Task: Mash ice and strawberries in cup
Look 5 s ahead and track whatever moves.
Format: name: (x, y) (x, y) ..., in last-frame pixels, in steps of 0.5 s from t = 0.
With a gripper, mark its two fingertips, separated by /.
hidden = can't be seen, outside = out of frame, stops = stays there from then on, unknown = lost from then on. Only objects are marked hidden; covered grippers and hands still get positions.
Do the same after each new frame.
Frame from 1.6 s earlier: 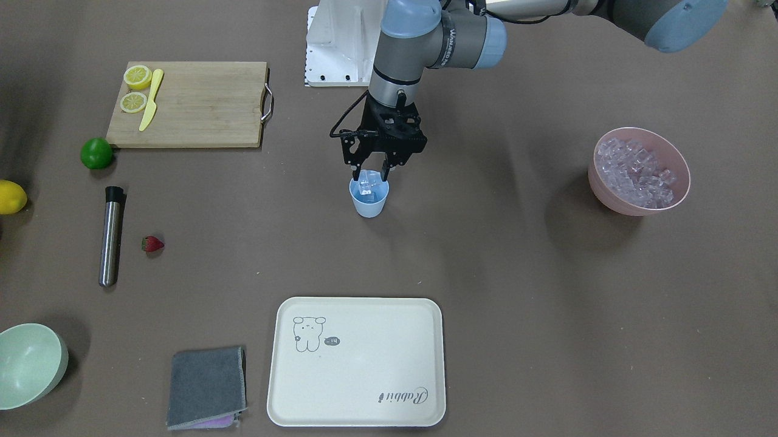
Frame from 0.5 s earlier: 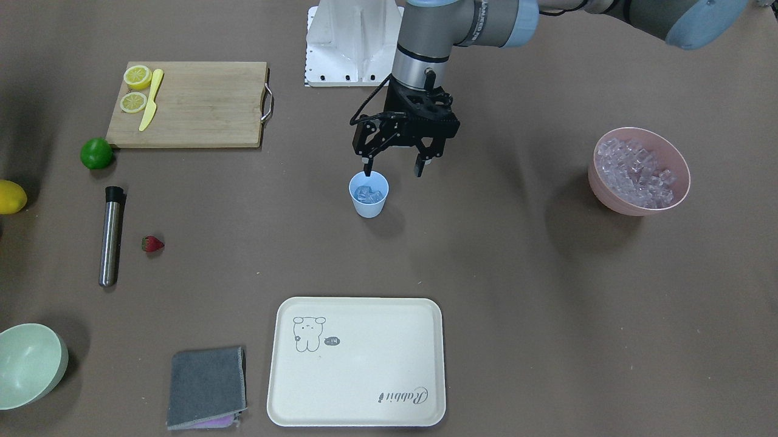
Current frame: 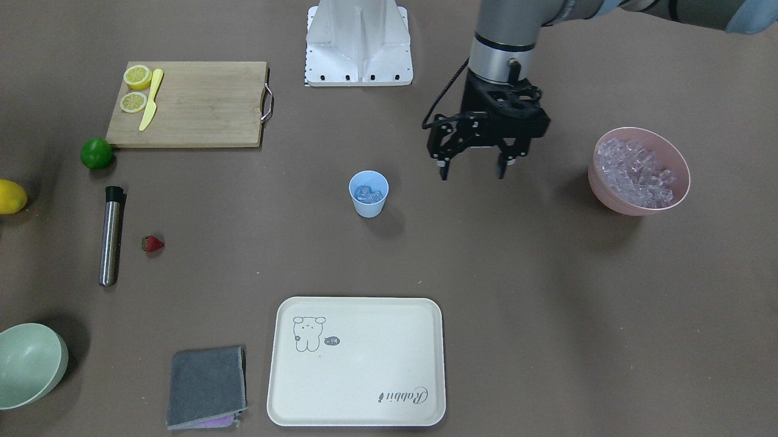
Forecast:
red strawberry: (152, 244) (152, 244) (152, 244) (152, 244) (153, 244) (178, 239) (252, 223) (325, 208) (360, 200) (367, 196) (372, 192)
robot's left gripper: (521, 179)/(470, 180) (615, 181)/(561, 181) (628, 179)/(573, 180) (630, 179)/(575, 179) (629, 179)/(574, 179) (627, 181)/(572, 181) (626, 188)/(571, 189) (629, 199)/(574, 201) (631, 201)/(577, 203) (634, 204)/(580, 206) (634, 208)/(579, 210)
robot's right gripper: outside (128, 243)/(78, 247) (174, 242)/(129, 250) (180, 241)/(136, 249) (173, 242)/(140, 247) (170, 244)/(155, 247) (251, 246)/(235, 250) (348, 215)/(331, 219) (373, 197)/(358, 202) (378, 194)/(362, 198) (385, 186)/(345, 197)

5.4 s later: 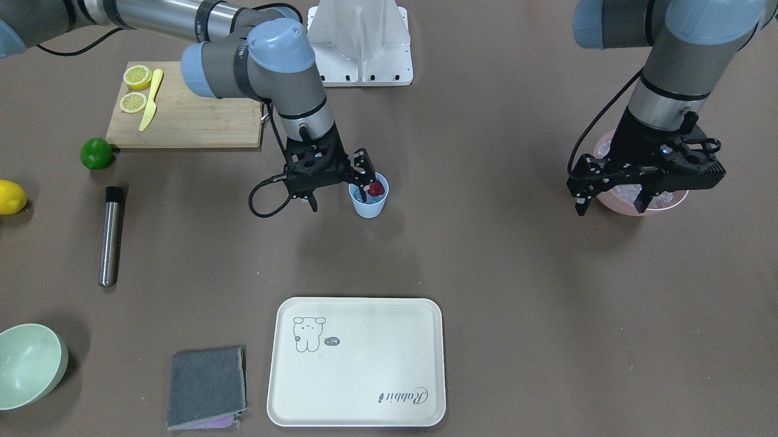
steel muddler with black tip: (111, 237) (111, 237) (111, 237) (111, 237) (111, 237) (111, 237) (111, 237) (101, 231) (87, 222) (121, 220) (154, 217)
robot's left gripper: (635, 209)/(580, 211) (635, 209)/(580, 211) (632, 211)/(577, 211) (632, 212)/(576, 212) (632, 213)/(577, 212) (633, 213)/(577, 213) (633, 213)/(577, 213) (633, 213)/(577, 213) (635, 213)/(579, 213) (655, 213)/(598, 215) (731, 207)/(674, 217)
robot's right gripper: (360, 204)/(314, 213) (224, 252)/(172, 258) (90, 259)/(36, 267) (102, 267)/(49, 275) (116, 268)/(66, 278) (125, 265)/(77, 274) (126, 266)/(99, 270) (120, 268)/(106, 270) (92, 260)/(76, 262) (97, 252)/(78, 256) (167, 234)/(149, 241)

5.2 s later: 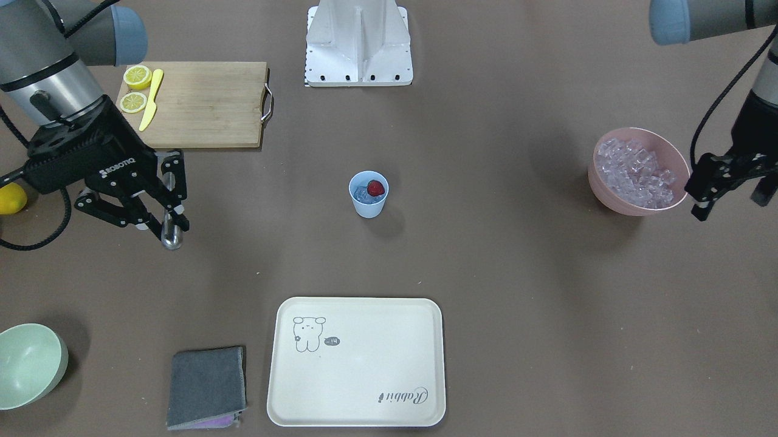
steel muddler with black tip: (169, 216) (240, 179) (310, 144) (354, 141) (382, 152) (382, 177) (377, 180) (374, 178) (370, 182) (367, 184) (365, 187)
robot's left gripper: outside/(727, 215) outside outside outside outside outside outside outside outside stops
robot's right gripper: (200, 225)/(183, 234) (241, 190)/(225, 202) (320, 139)/(308, 153) (353, 114)/(341, 127) (406, 145)/(394, 159) (391, 175)/(377, 188) (393, 171)/(380, 183) (387, 172)/(374, 184) (379, 179)/(367, 190) stops

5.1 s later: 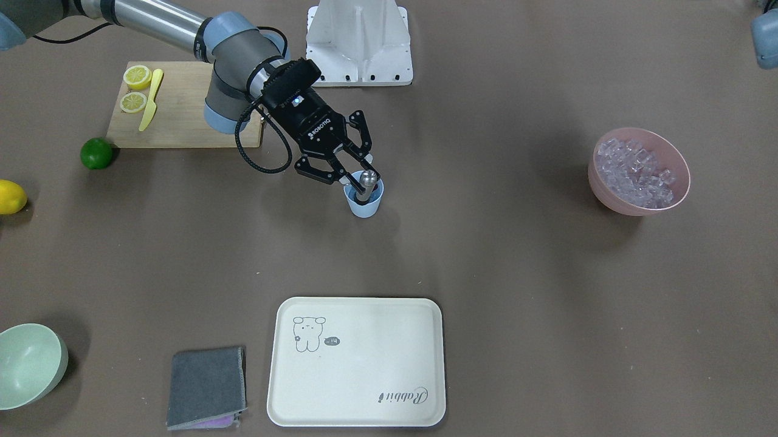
steel muddler with black tip: (365, 187) (361, 186) (358, 186) (357, 180) (356, 172) (275, 192) (182, 216) (100, 237) (89, 237) stops
robot's left gripper: outside outside outside outside outside outside outside outside/(736, 203) (746, 205)/(692, 212) (737, 205)/(683, 211) (734, 205)/(679, 211)
robot's right gripper: (378, 182)/(365, 193) (377, 178)/(363, 190) (371, 180)/(359, 191) (373, 178)/(360, 189) (368, 165)/(353, 177) (305, 213)/(287, 225) (125, 283)/(105, 287) (96, 276)/(80, 274) (94, 273)/(79, 273) (88, 269)/(74, 269) (95, 267)/(79, 267)

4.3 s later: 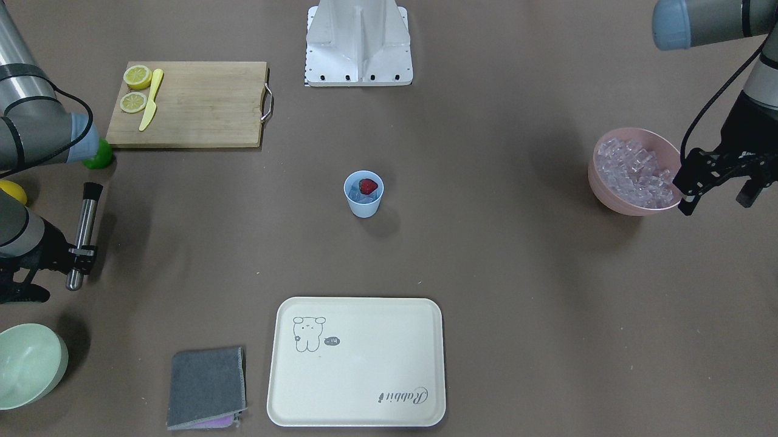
robot's left gripper: (740, 205)/(685, 212) (735, 205)/(680, 211) (733, 205)/(679, 211) (730, 207)/(675, 212) (729, 203)/(672, 202) outside/(733, 189) outside outside stops
robot's right gripper: (90, 270)/(75, 270) (91, 267)/(77, 267) (104, 266)/(71, 267) (81, 266)/(28, 266) outside outside outside outside stops

